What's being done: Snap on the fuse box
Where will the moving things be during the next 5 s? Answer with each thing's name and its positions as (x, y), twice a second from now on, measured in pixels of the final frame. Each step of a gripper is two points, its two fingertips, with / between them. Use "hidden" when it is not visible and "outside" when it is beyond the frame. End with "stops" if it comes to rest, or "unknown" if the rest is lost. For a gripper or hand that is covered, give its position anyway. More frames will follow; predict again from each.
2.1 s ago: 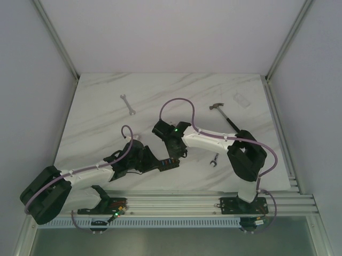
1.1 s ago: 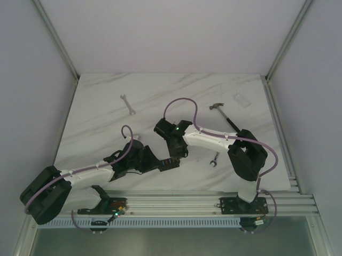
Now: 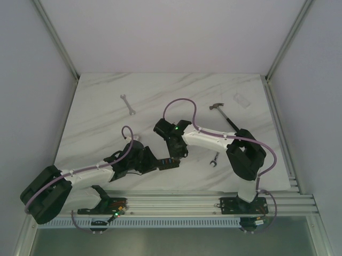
robot's right gripper: (177, 160)/(177, 160) (174, 157)/(178, 156) (175, 157)/(183, 155) (176, 158)/(179, 157) (176, 156)/(177, 156) (176, 156)/(176, 156) (176, 157)/(177, 157) stops

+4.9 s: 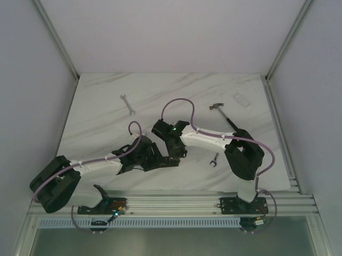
clear plastic fuse box cover: (242, 100) hidden hidden (242, 100) (240, 102) (238, 105) hidden hidden (176, 119) (174, 132) (173, 132)
robot's left gripper: (158, 166)/(166, 162) (159, 161)/(168, 157) (144, 147)/(157, 141) (130, 144)/(144, 139) (130, 145)/(144, 140) (132, 146)/(145, 140) (134, 142)/(146, 137) (134, 136)/(145, 131) (135, 128)/(145, 125) (147, 160)/(157, 155) (155, 173)/(161, 170)
robot's right gripper: (177, 160)/(177, 160) (176, 149)/(183, 146) (210, 113)/(227, 111) (230, 95)/(247, 97) (230, 99)/(244, 100) (235, 106)/(241, 106) (226, 103)/(233, 103) (193, 113)/(200, 111) (176, 123)/(181, 120) (173, 136)/(179, 133) (173, 135)/(179, 132)

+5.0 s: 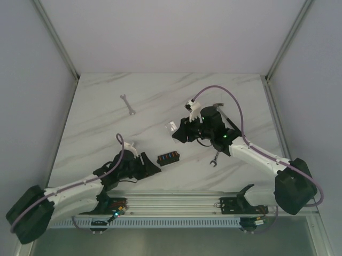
black fuse box base: (168, 158) (168, 158) (168, 147) (170, 144) stops
clear plastic fuse box cover: (173, 132) (176, 133) (176, 139) (172, 143) (169, 142) (168, 141) (167, 141) (163, 136) (153, 128) stops
robot's left gripper: (154, 172)/(161, 169) (159, 166)/(164, 163) (156, 149)/(162, 147) (148, 141)/(158, 137) (121, 137)/(133, 132) (115, 135)/(129, 130) (115, 135)/(128, 130) (121, 132)/(133, 128) (130, 120)/(139, 121) (146, 121)/(151, 127) (153, 121)/(155, 125)
robot's right gripper: (173, 135)/(178, 132) (176, 137)/(182, 133) (177, 144)/(183, 140) (175, 150)/(180, 144) (172, 145)/(176, 139) (171, 143)/(174, 137) (170, 144)/(173, 137) (166, 139)/(170, 133) (155, 131)/(158, 126) (154, 129)/(155, 124) (154, 134)/(154, 128)

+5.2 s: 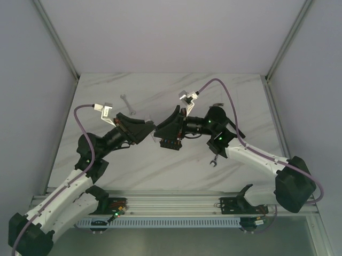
black fuse box base: (170, 144) (170, 144) (170, 144) (169, 141) (166, 139) stops
clear plastic fuse box cover: (152, 129) (151, 126) (149, 129) (150, 132) (152, 135) (163, 136) stops
robot's left gripper: (153, 121)/(155, 124) (149, 117)/(155, 118) (147, 123)/(154, 124) (148, 126)/(155, 126) (150, 128)/(157, 128) (162, 129)/(169, 131) (162, 130)/(169, 134) (164, 133)/(169, 138) (165, 134)/(170, 139) (160, 134)/(168, 142) (157, 134)/(165, 140)
robot's right gripper: (154, 134)/(155, 128) (165, 140)/(173, 133) (176, 158)/(178, 157) (178, 144)/(180, 143) (171, 128)/(175, 127) (187, 129)/(195, 128) (195, 133)/(208, 132) (195, 134)/(208, 134) (194, 136)/(207, 135) stops

